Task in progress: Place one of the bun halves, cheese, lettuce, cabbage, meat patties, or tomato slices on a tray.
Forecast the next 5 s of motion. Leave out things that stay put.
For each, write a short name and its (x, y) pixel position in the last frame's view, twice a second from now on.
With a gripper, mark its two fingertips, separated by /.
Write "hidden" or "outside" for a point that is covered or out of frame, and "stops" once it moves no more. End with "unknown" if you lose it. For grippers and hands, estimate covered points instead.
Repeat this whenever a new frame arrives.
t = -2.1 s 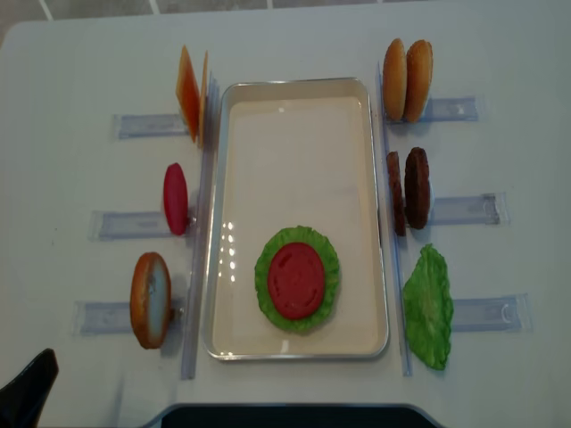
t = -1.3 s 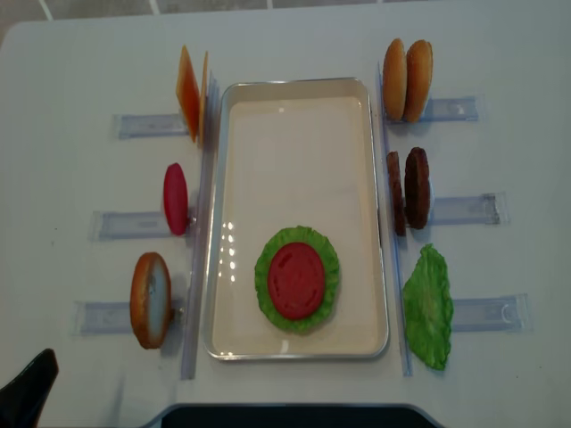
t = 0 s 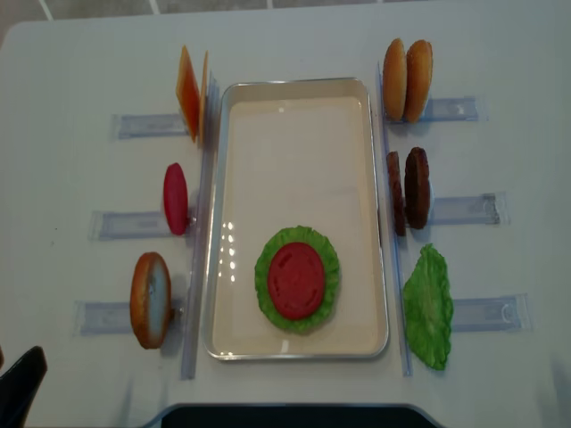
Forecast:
left gripper: (0, 350)/(38, 348) (2, 340)/(32, 347) (8, 341)/(24, 345) stops
right gripper: outside outside outside (550, 202)/(569, 205) (472, 174)/(525, 180) (388, 178)/(441, 179) (357, 193)/(408, 190) (360, 198)/(409, 192) (368, 200)/(411, 193) (385, 193)/(408, 190) (392, 190)/(404, 188)

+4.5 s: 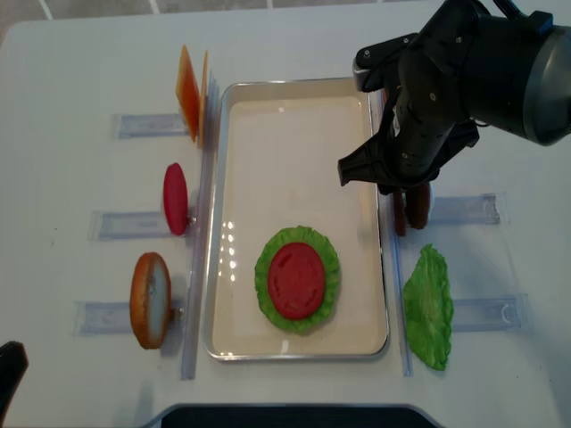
brown meat patty: (396, 193) (401, 193) (386, 169) (331, 180) (280, 222) (281, 239) (282, 255) (283, 270) (287, 276) (290, 281) (291, 283)
right gripper: (385, 193)/(408, 190) (392, 190)/(404, 188) (384, 160)/(393, 159) (335, 166)/(342, 168) (288, 209)/(294, 213) (289, 224)/(294, 227) (289, 238)/(294, 242) (290, 248)/(296, 252) (297, 242)/(303, 247) (304, 235)/(310, 241) outside

